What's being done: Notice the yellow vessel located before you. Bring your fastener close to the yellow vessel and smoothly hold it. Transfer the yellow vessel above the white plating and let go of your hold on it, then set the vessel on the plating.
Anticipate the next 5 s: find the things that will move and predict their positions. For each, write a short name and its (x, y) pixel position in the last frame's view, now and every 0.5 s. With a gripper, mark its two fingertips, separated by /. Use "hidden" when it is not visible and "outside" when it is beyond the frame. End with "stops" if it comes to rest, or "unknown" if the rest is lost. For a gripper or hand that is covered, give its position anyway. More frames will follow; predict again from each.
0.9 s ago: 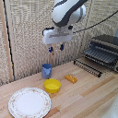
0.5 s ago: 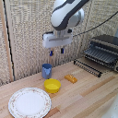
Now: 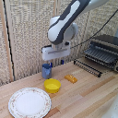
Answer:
yellow bowl: (52, 86) (52, 86) (52, 86) (52, 86) (50, 87) (49, 87) (48, 77) (44, 73) (31, 83) (27, 94) (29, 100)
gripper: (62, 64)/(53, 66) (63, 74)/(54, 77) (65, 84)/(55, 87) (63, 84)/(53, 87) (59, 86)/(56, 87) (57, 85)/(56, 86) (56, 76)/(55, 76) (52, 70)/(52, 70) (40, 78)/(40, 78) (35, 90)/(34, 90) (36, 97)/(36, 97)

